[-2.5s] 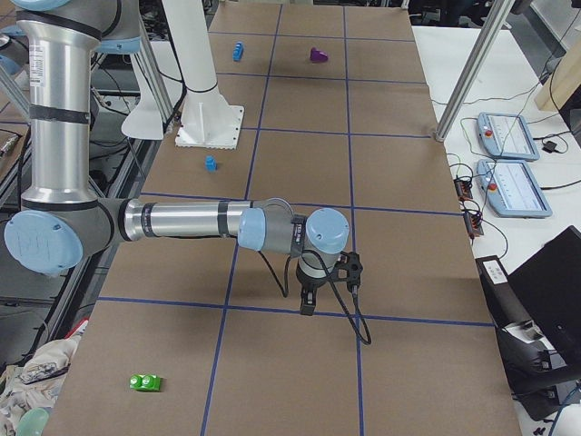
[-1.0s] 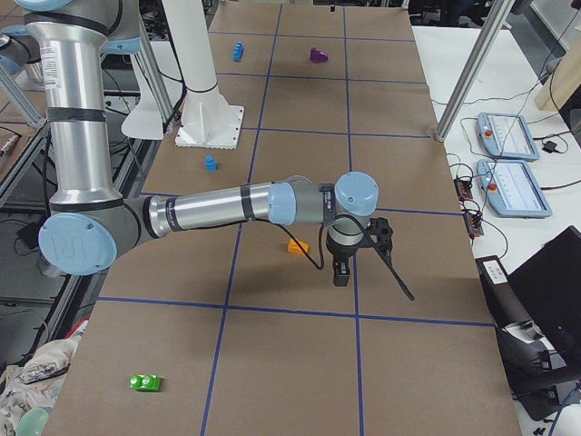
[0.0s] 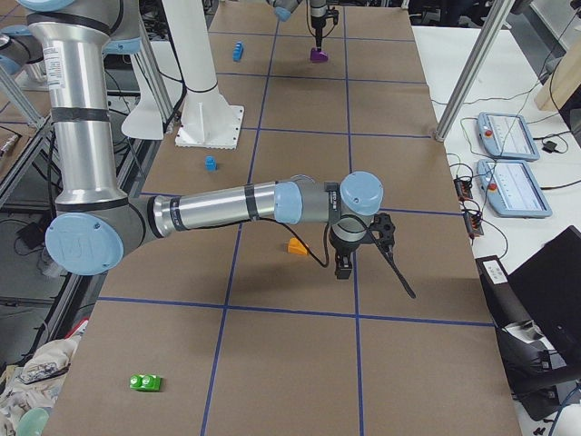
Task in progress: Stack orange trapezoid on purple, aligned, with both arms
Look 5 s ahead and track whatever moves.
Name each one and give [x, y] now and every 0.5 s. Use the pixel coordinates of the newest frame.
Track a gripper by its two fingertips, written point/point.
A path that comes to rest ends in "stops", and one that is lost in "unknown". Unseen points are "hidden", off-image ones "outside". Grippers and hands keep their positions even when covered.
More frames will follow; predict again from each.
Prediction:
purple trapezoid block: [319, 55] [319, 55] [318, 55] [319, 57] [324, 62] [329, 81] [333, 109] [335, 127] stops
robot's left gripper: [319, 45]/[319, 54] [317, 50]/[316, 60] [316, 56]/[315, 60] [315, 55]/[315, 58] [324, 66]/[323, 70] [332, 95]/[330, 100] [337, 116]/[335, 121] [333, 124]/[331, 129] [333, 128]/[330, 132] [338, 122]/[333, 131] [351, 102]/[345, 114]
robot's right gripper: [337, 243]/[339, 273] [336, 242]/[339, 273] [336, 243]/[338, 273] [336, 243]/[338, 274] [336, 244]/[338, 274] [335, 245]/[337, 276] [335, 245]/[337, 276] [335, 246]/[337, 276] [335, 246]/[337, 276] [336, 243]/[339, 273] [337, 223]/[337, 251]

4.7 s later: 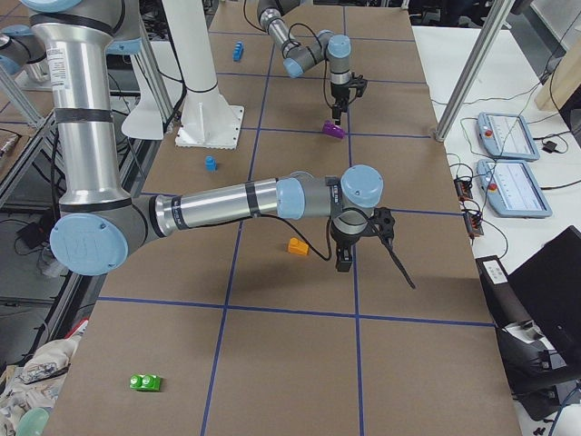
orange trapezoid block: [298, 247] [298, 247] [298, 247] [298, 247] [298, 246] [303, 237] [307, 229] [323, 177] [334, 137] [333, 124] [332, 113]
robot's left gripper: [343, 116]/[338, 127] [352, 95]/[347, 107] [350, 73]/[345, 84] [349, 66]/[343, 77] [349, 65]/[343, 76] [348, 66]/[343, 77] [348, 57]/[342, 68] [353, 42]/[347, 53] [353, 29]/[347, 40] [351, 24]/[345, 33] [350, 24]/[344, 34]
robot's right gripper: [337, 237]/[339, 267] [332, 219]/[331, 246] [312, 223]/[309, 248] [300, 229]/[298, 252] [296, 235]/[293, 256] [295, 241]/[294, 251] [306, 217]/[305, 225] [329, 166]/[328, 173] [326, 121]/[325, 127] [327, 108]/[324, 112] [330, 112]/[327, 116]

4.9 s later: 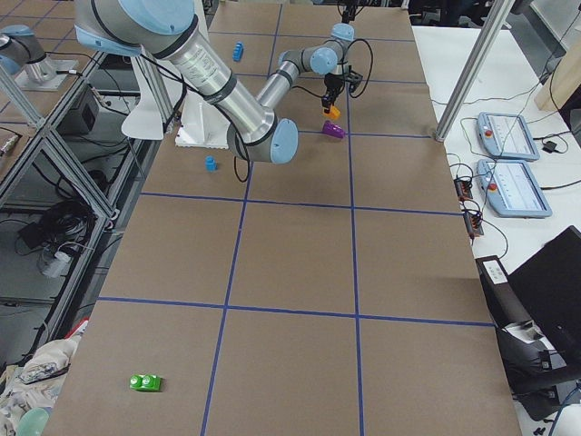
robot's left gripper: [350, 24]/[344, 34] [350, 24]/[344, 34] [350, 24]/[344, 34] [350, 25]/[344, 34] [350, 25]/[344, 35] [350, 25]/[344, 35] [350, 25]/[344, 35] [351, 22]/[345, 33] [355, 12]/[348, 21] outside/[346, 4] outside
robot's right gripper: [330, 111]/[327, 115] [329, 114]/[326, 118] [330, 115]/[327, 119] [330, 117]/[327, 121] [329, 120]/[326, 124] [330, 121]/[327, 125] [332, 116]/[326, 124] [342, 105]/[334, 119] [351, 145]/[345, 162] [349, 198]/[349, 221] [338, 233]/[341, 261]

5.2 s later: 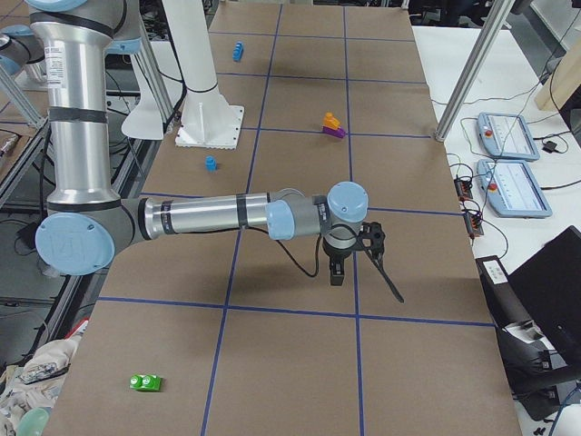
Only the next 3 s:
robot's right gripper: [333, 250]/[334, 279] [330, 270]/[329, 302] [321, 272]/[318, 304] [315, 273]/[312, 305] [312, 281]/[313, 314] [311, 284]/[311, 317] [309, 285]/[309, 318]

